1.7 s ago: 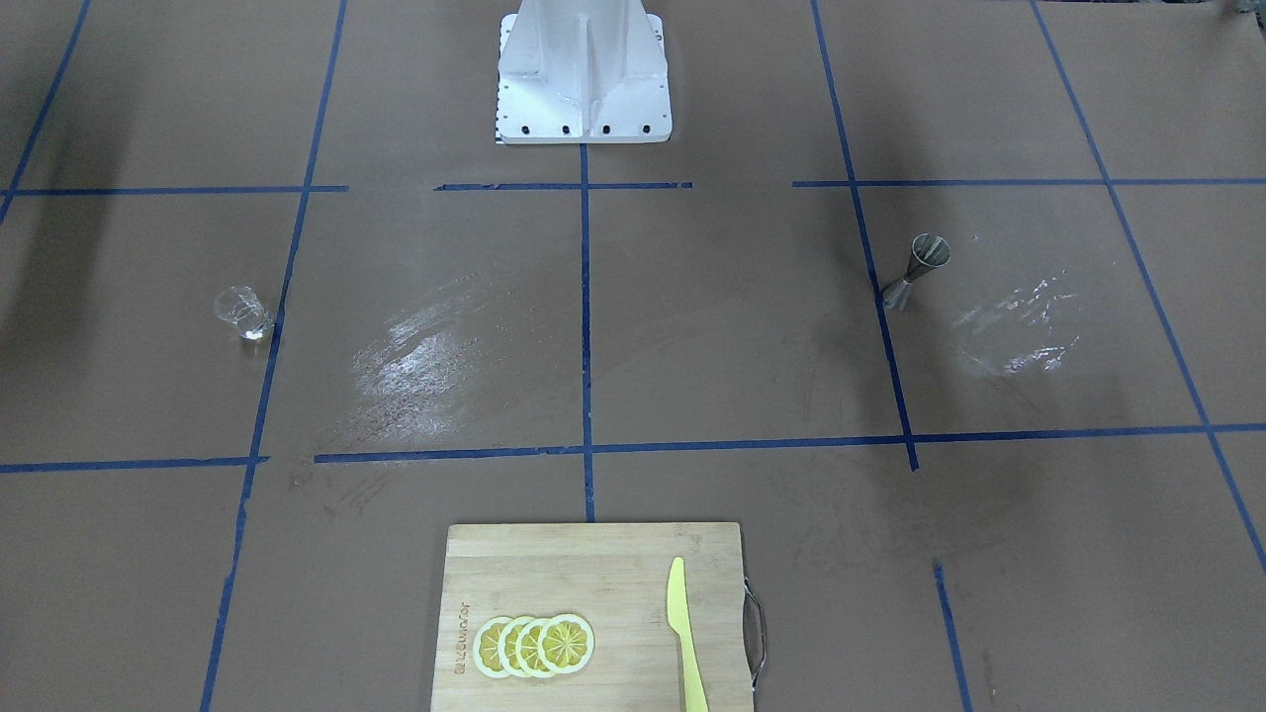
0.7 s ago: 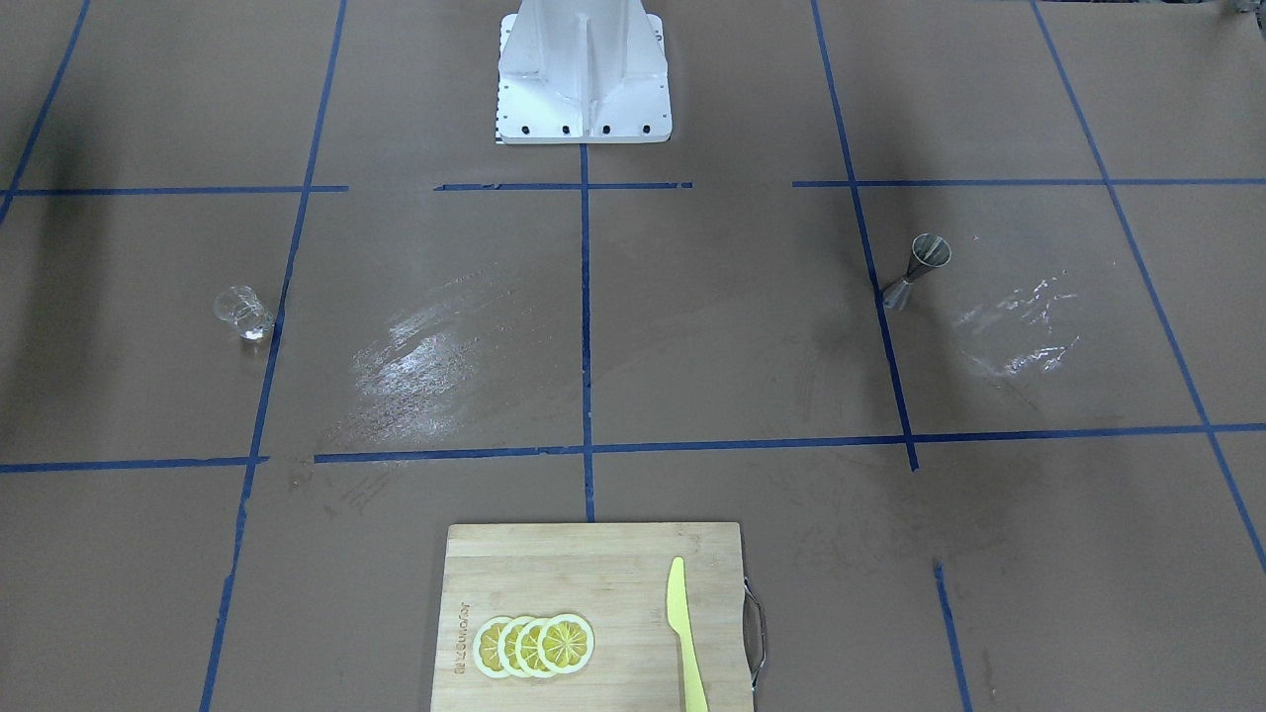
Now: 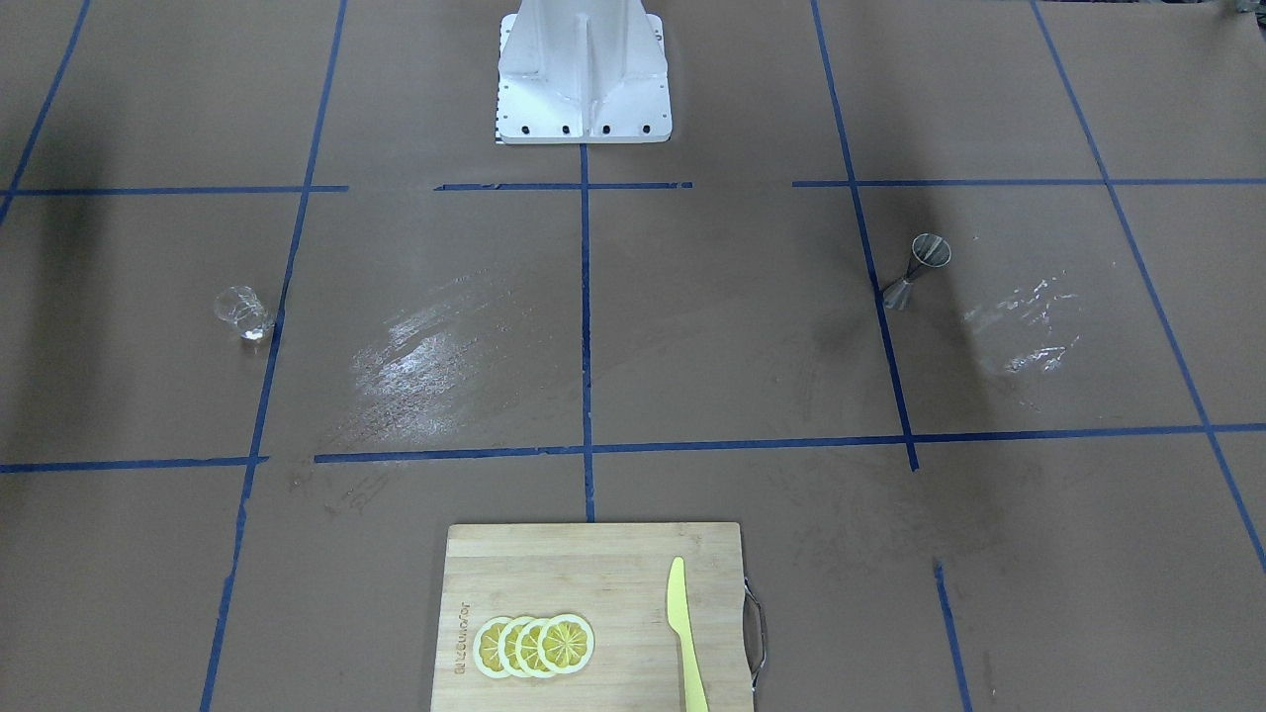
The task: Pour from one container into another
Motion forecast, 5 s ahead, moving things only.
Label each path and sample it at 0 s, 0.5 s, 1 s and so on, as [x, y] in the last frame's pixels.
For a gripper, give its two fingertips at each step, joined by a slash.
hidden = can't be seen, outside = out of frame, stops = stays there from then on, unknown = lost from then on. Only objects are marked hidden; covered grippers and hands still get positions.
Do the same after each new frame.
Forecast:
robot's left gripper: outside outside/[1237, 265] [1090, 335]/[1003, 311] [979, 301]/[903, 287] [1008, 272]/[933, 265] [996, 263]/[925, 256] [975, 263]/[906, 256] [958, 270]/[891, 263] [942, 283]/[880, 277] [929, 290]/[892, 287] [923, 292]/[897, 290]

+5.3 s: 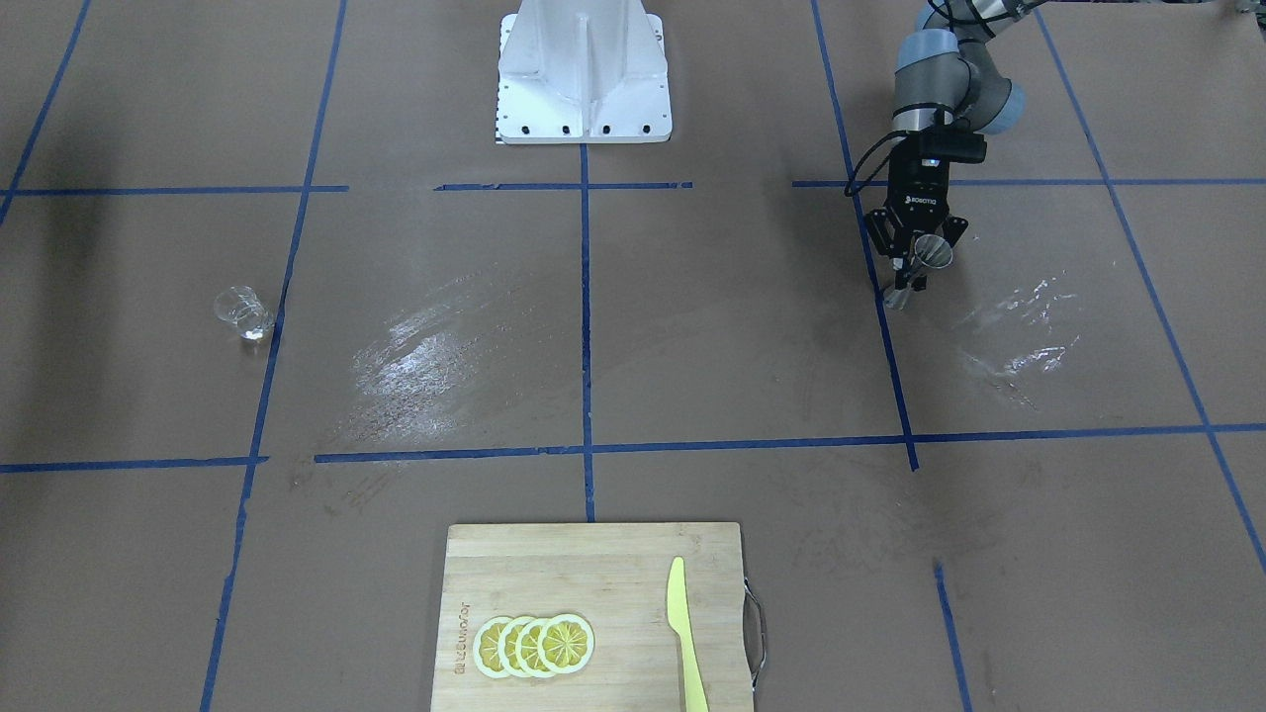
steel jigger: [916, 273] [915, 265] [898, 247] [820, 239] [745, 232] [666, 237] [587, 242] [538, 246] stops
robot's left gripper: [920, 292]/[899, 290] [917, 284]/[904, 282] [896, 268]/[882, 264] [811, 257]/[796, 250] [734, 257]/[722, 245] [610, 249]/[602, 236] [546, 261]/[540, 248] [536, 271]/[531, 259] stops
robot's right gripper: outside outside outside outside outside outside outside outside [107, 275]/[19, 284] [153, 272]/[71, 280] [207, 284]/[127, 287]

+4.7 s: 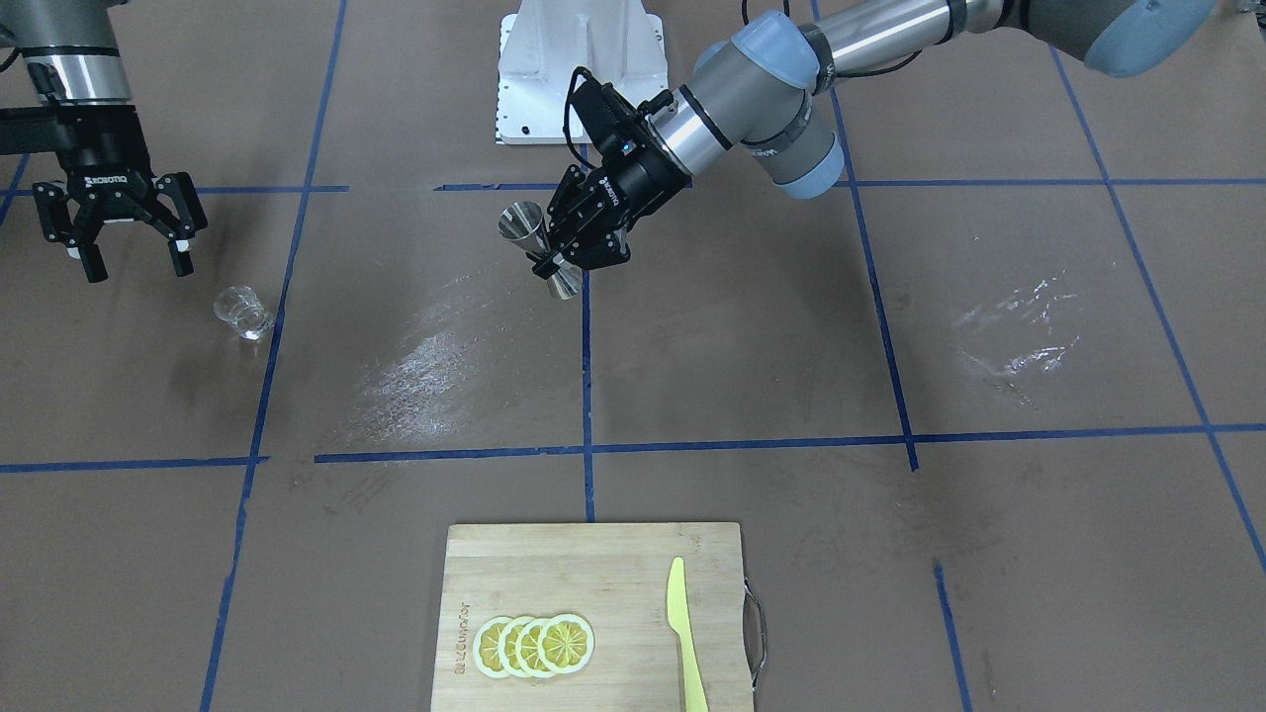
steel jigger: [540, 247] [542, 247] [544, 247] [546, 245] [547, 245] [553, 243] [558, 242] [563, 241] stops
clear glass measuring cup: [243, 314] [243, 314] [243, 314] [243, 314] [245, 313] [250, 306] [256, 299] [268, 294] [292, 291] [328, 281] [385, 260]
robot's left gripper: [538, 273]/[533, 261] [541, 273]/[536, 261] [542, 272]/[537, 260] [542, 271]/[537, 259] [543, 270]/[538, 258] [547, 271]/[542, 259] [550, 269]/[545, 257] [562, 267]/[557, 255] stops
robot's right gripper: [182, 277]/[102, 283] [230, 290]/[151, 292] [259, 306]/[182, 307] [269, 316]/[194, 315] [278, 328]/[208, 327] [265, 338]/[222, 337] [262, 337]/[222, 336] [296, 312]/[253, 315] [307, 308]/[262, 316] [364, 302]/[316, 312] [407, 266]/[357, 274]

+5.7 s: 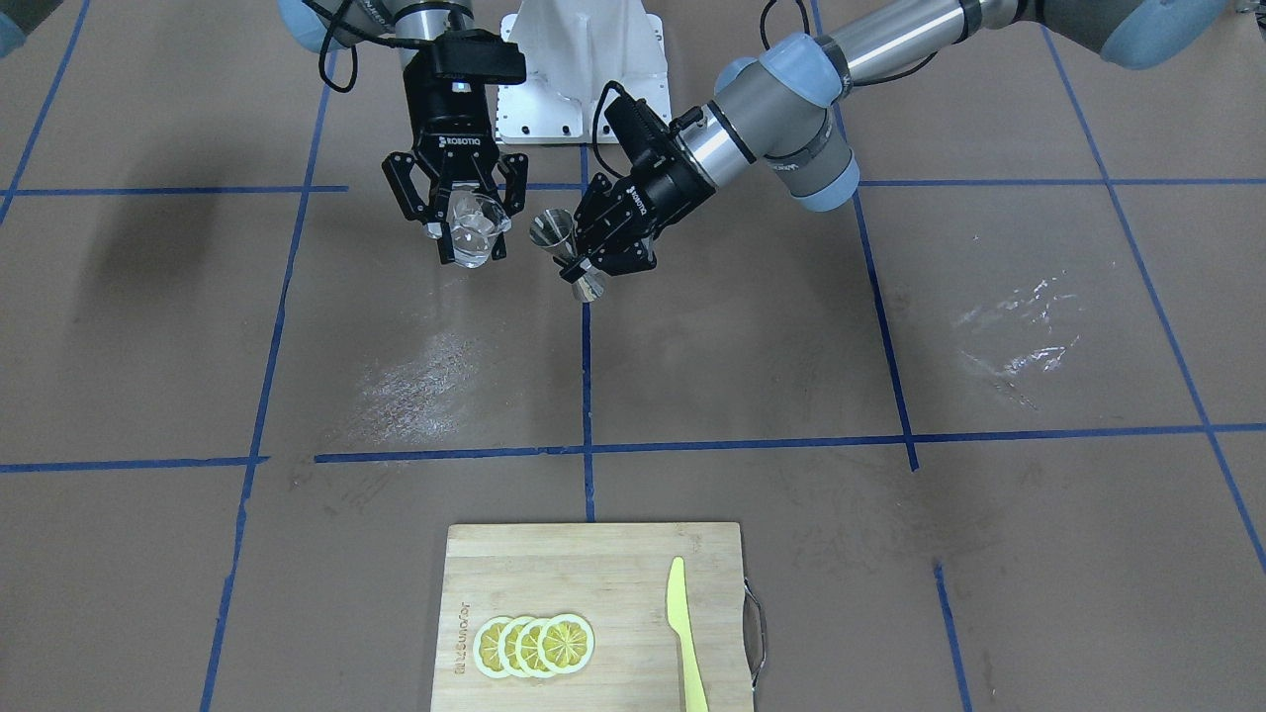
clear glass measuring cup: [471, 229] [482, 224] [491, 219] [494, 217] [496, 214] [499, 211] [502, 207] [500, 203] [499, 200] [502, 196] [507, 184]
robot's right gripper: [495, 258]/[449, 262] [506, 260]/[462, 262] [509, 249]/[466, 251] [513, 246]/[474, 245] [502, 247]/[468, 242] [500, 243]/[471, 235] [499, 239]/[475, 229] [498, 234]/[479, 223] [495, 232]/[480, 219] [496, 229]/[482, 215] [501, 226]/[487, 212]

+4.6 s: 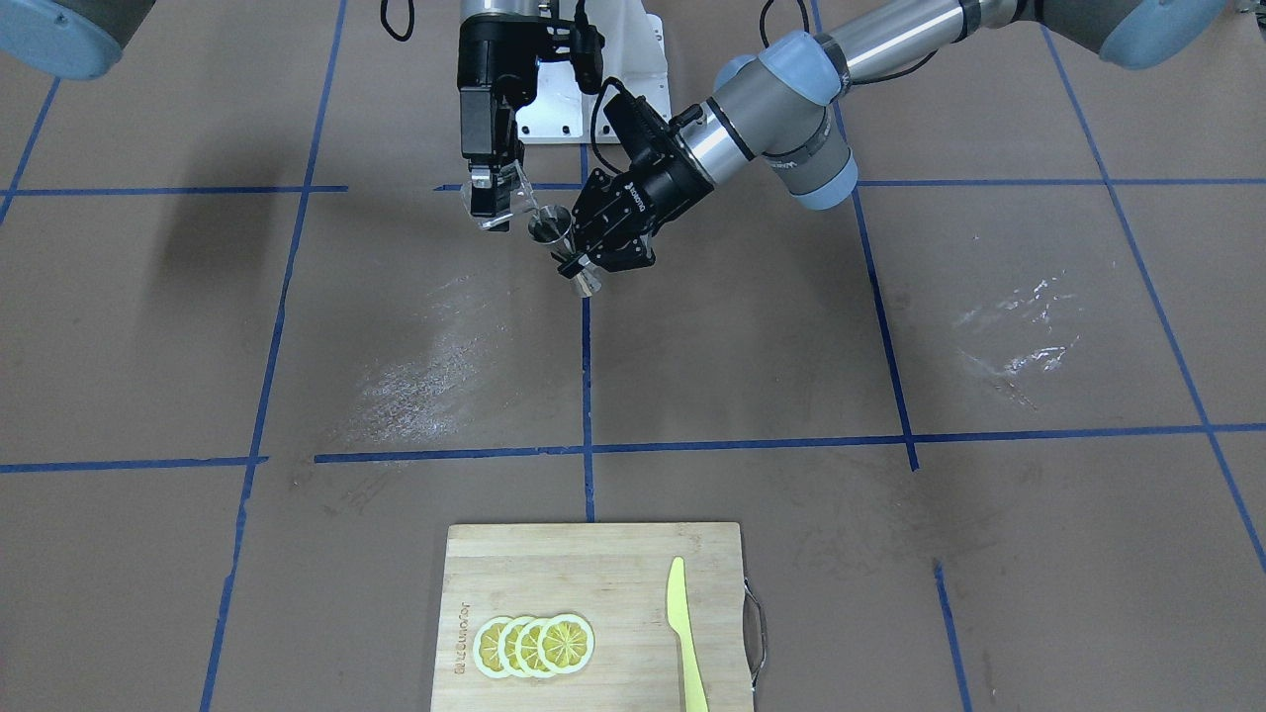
steel jigger: [566, 249] [566, 248] [566, 246] [567, 245] [569, 245] [623, 246] [701, 247] [783, 246] [893, 230] [927, 237] [957, 245]
clear glass measuring cup: [502, 196] [509, 181] [515, 167] [515, 159] [505, 161] [488, 172] [468, 185] [449, 198] stops
robot's left gripper: [562, 273]/[557, 260] [561, 272]/[556, 259] [562, 271]/[557, 259] [563, 270]/[557, 258] [565, 270]/[559, 258] [577, 274]/[570, 261] [645, 274]/[637, 261] [773, 273]/[763, 261] [886, 257]/[874, 245] [961, 272]/[946, 262] [965, 271]/[950, 263]
robot's right gripper: [497, 228]/[483, 214] [503, 225]/[489, 211] [511, 206]/[493, 191] [529, 184]/[498, 173] [530, 187]/[490, 183] [489, 214]/[442, 209] [465, 231]/[417, 225] stops

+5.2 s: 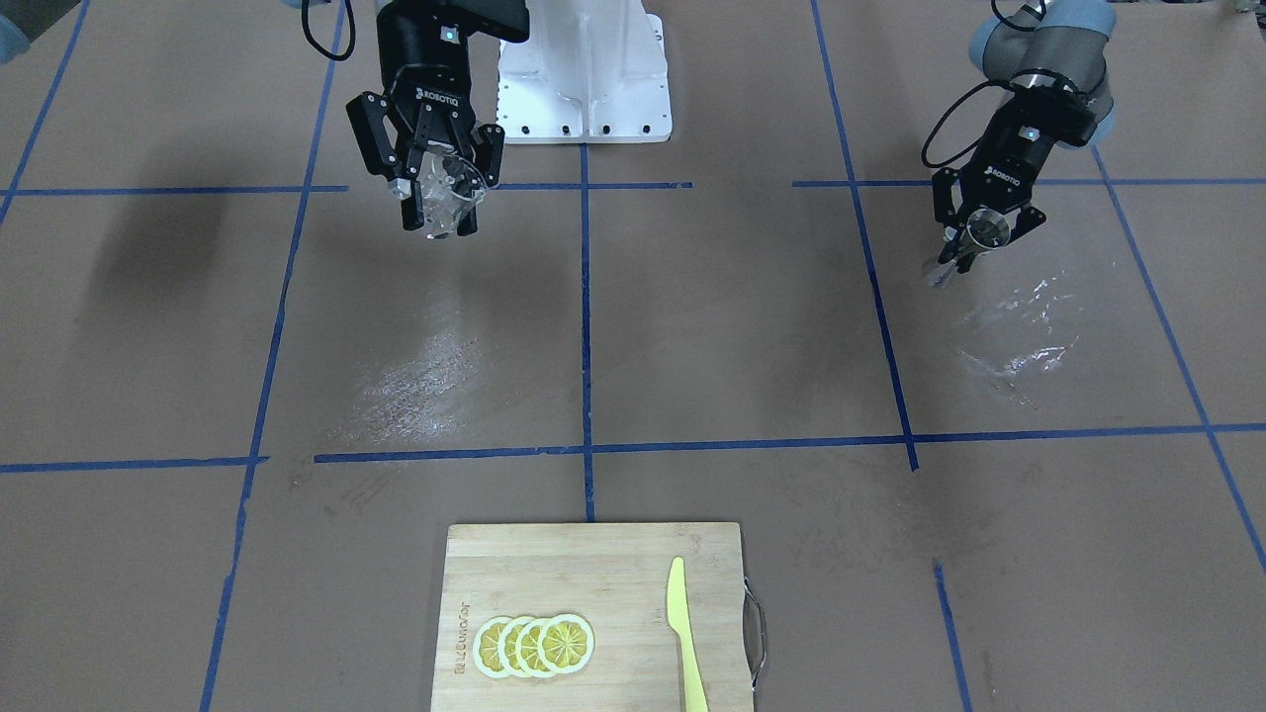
steel jigger: [967, 247] [963, 245] [960, 247] [952, 250] [941, 254] [930, 258] [920, 263] stops
robot's left gripper: [959, 272]/[944, 265] [957, 268]/[943, 263] [956, 268]/[941, 264] [946, 277]/[931, 274] [931, 278]/[916, 274] [923, 280]/[909, 275] [916, 282]/[902, 278] [916, 286]/[902, 282] [919, 289]/[905, 285] stops

